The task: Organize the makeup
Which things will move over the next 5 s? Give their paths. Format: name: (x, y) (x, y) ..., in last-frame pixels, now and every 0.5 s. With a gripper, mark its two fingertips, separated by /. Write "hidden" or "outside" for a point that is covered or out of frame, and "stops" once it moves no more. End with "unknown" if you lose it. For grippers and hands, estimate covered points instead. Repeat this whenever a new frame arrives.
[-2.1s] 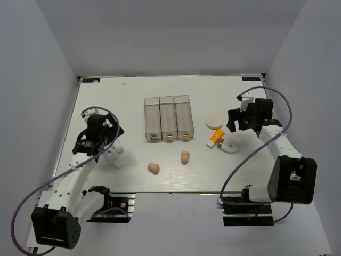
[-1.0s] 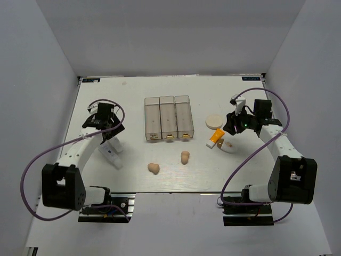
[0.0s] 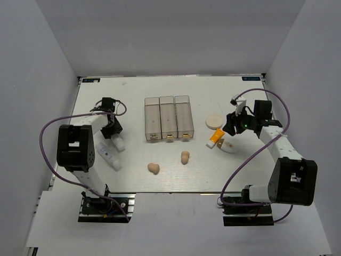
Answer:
white bottle with pink and teal label: (116, 140) (132, 104) (152, 108) (153, 113) (155, 117) stops
white bottle with blue label: (109, 156) (107, 158) (107, 161) (105, 162) (104, 163) (105, 164) (106, 160) (122, 130) (142, 112) (151, 115) (149, 116)
robot's left gripper: (110, 137)/(117, 133) (131, 102)/(138, 99) (151, 106)/(158, 104) (145, 107)/(158, 104) (108, 131)/(119, 121) (93, 168)/(105, 155) (101, 164)/(106, 158) (122, 131)/(128, 126) (149, 106)/(155, 103) (148, 110)/(158, 106) (152, 107)/(155, 106)
robot's right gripper: (223, 129)/(230, 124) (223, 129)/(230, 124) (222, 129)/(229, 124) (222, 130)/(229, 126) (221, 133)/(228, 128) (220, 136)/(226, 130) (219, 136)/(226, 131) (222, 133)/(223, 133) (221, 130)/(224, 128) (220, 131)/(227, 125) (225, 118)/(229, 117)

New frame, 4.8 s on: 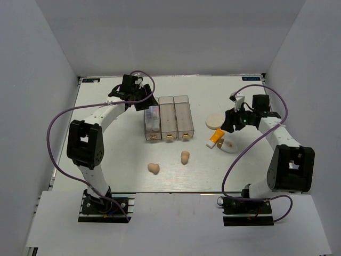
round cream powder puff: (214, 122) (214, 122) (214, 122) (214, 121) (209, 107) (185, 106) (172, 114) (169, 121) stops
beige makeup sponge: (153, 168) (153, 168) (153, 168) (153, 168) (153, 168) (153, 168) (153, 168) (153, 168) (154, 168) (156, 168) (162, 158)
robot's left gripper: (149, 107)/(158, 104) (147, 111)/(155, 109) (139, 133)/(150, 130) (138, 142)/(148, 138) (140, 153)/(149, 149) (142, 157)/(152, 152) (142, 158)/(152, 154) (142, 160)/(153, 155) (149, 165)/(158, 161) (155, 164)/(157, 164) (159, 160)/(159, 160)
robot's right gripper: (222, 127)/(229, 123) (223, 111)/(229, 111) (219, 118)/(226, 118) (219, 120)/(219, 121) (215, 106)/(215, 106) (189, 100)/(189, 100) (176, 110)/(176, 110) (170, 113)/(176, 109) (185, 107)/(191, 103) (197, 117)/(204, 114) (199, 116)/(206, 113)

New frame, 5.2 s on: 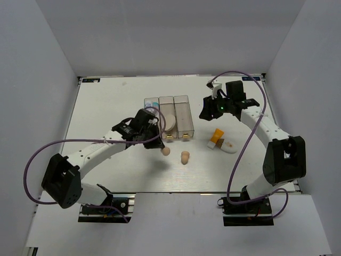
beige makeup sponge: (165, 150) (173, 114) (167, 108) (168, 110) (168, 110) (168, 110) (168, 110) (168, 110) (168, 110) (168, 110) hidden
beige makeup sponge: (185, 157) (185, 157) (185, 157) (185, 157) (185, 157) (185, 157) (184, 157) (183, 155) (178, 144) (167, 117) (165, 116)
robot's left gripper: (164, 146)/(164, 146) (171, 107)/(171, 107) (163, 101)/(167, 100) (164, 99)/(169, 98) (146, 110)/(158, 107) (135, 133)/(147, 128) (134, 137)/(146, 132) (134, 138)/(146, 132) stops
robot's right gripper: (200, 116)/(206, 113) (201, 121)/(207, 117) (201, 125)/(208, 120) (199, 132)/(202, 124) (195, 148)/(194, 139) (190, 153)/(190, 144) (185, 160)/(185, 152) (183, 155)/(183, 155) (181, 148)/(181, 148) (167, 113)/(167, 113) (168, 118)/(170, 110)

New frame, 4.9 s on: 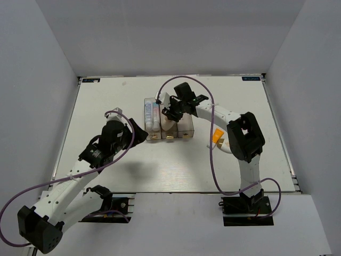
white oval bottle with gold cap: (228, 146) (228, 146) (228, 146) (228, 146) (228, 146) (228, 146) (223, 125) (194, 111) (187, 110) (187, 112) (185, 117)
robot's left gripper: (135, 138)/(147, 133) (140, 138)/(152, 133) (166, 130)/(168, 129) (183, 127)/(192, 128) (183, 130)/(193, 130) (180, 131)/(190, 131) (172, 134)/(182, 134) (159, 133)/(170, 132) stops
robot's right gripper: (168, 119)/(170, 112) (169, 113)/(172, 107) (212, 118)/(215, 116) (220, 146)/(229, 138) (221, 147)/(230, 138) (224, 150)/(230, 141) (220, 131)/(225, 122) (187, 110)/(193, 103) (180, 109)/(190, 104) (180, 111)/(190, 106) (178, 112)/(190, 106)

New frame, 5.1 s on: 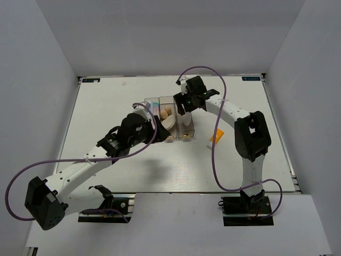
orange tube with white cap: (215, 138) (215, 138) (215, 138) (215, 138) (215, 138) hidden hidden hidden (190, 122) stops
robot's left gripper: (159, 134)/(170, 133) (192, 125)/(195, 126) (212, 133)/(224, 139) (204, 136)/(217, 143) (208, 140)/(219, 146) (208, 140)/(214, 144) (202, 113)/(209, 115) (180, 111)/(187, 111) (179, 116)/(189, 117) (174, 113)/(191, 114) (141, 120)/(156, 115)
robot's right gripper: (179, 112)/(189, 107) (218, 100)/(218, 100) (237, 115)/(240, 115) (239, 115)/(242, 115) (238, 116)/(241, 116) (237, 117)/(239, 117) (235, 119)/(238, 120) (234, 119)/(237, 120) (233, 119)/(237, 120) (224, 120)/(236, 120) (223, 114)/(236, 113)

